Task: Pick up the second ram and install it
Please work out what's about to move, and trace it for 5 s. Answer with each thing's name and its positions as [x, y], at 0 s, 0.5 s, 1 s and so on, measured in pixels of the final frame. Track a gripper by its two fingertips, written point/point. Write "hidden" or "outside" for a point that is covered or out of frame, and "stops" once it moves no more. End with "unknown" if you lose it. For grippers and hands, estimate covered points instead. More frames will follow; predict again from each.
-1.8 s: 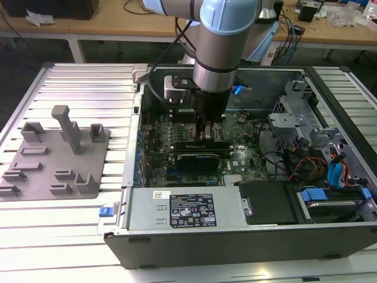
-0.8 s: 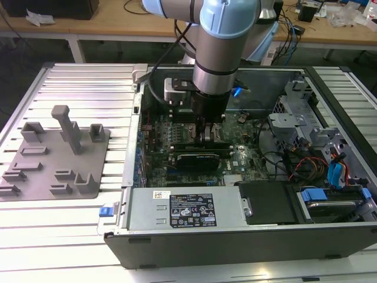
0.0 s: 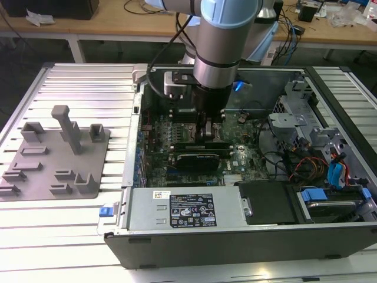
gripper: [197, 149]/[197, 151] [201, 146]/[201, 148] [204, 147]/[204, 147] [204, 147]/[204, 147] [204, 147]/[204, 147] [204, 147]/[204, 147] [204, 147]/[204, 147] [208, 147]/[208, 147] [213, 147]/[213, 147] [217, 147]/[217, 147] [223, 147]/[223, 147]

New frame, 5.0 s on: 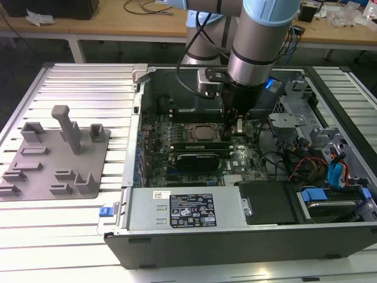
gripper: [223, 147]/[223, 147] [224, 148]/[224, 148] [224, 149]/[224, 149] [224, 149]/[224, 149] [224, 150]/[224, 150] [225, 147]/[225, 147] [225, 145]/[225, 145] [224, 145]/[224, 145] [219, 145]/[219, 145] [211, 145]/[211, 145] [204, 145]/[204, 145]

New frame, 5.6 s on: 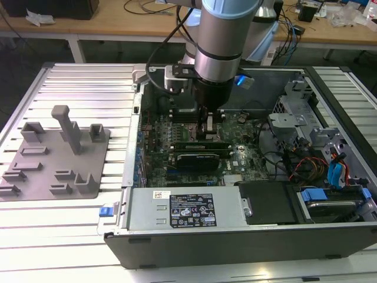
gripper: [198, 145]/[198, 145] [194, 145]/[194, 145] [191, 145]/[191, 145] [188, 147]/[188, 147] [187, 148]/[187, 148] [187, 150]/[187, 150] [187, 150]/[187, 150] [187, 145]/[187, 145] [188, 144]/[188, 144] [202, 144]/[202, 144] [203, 144]/[203, 144]

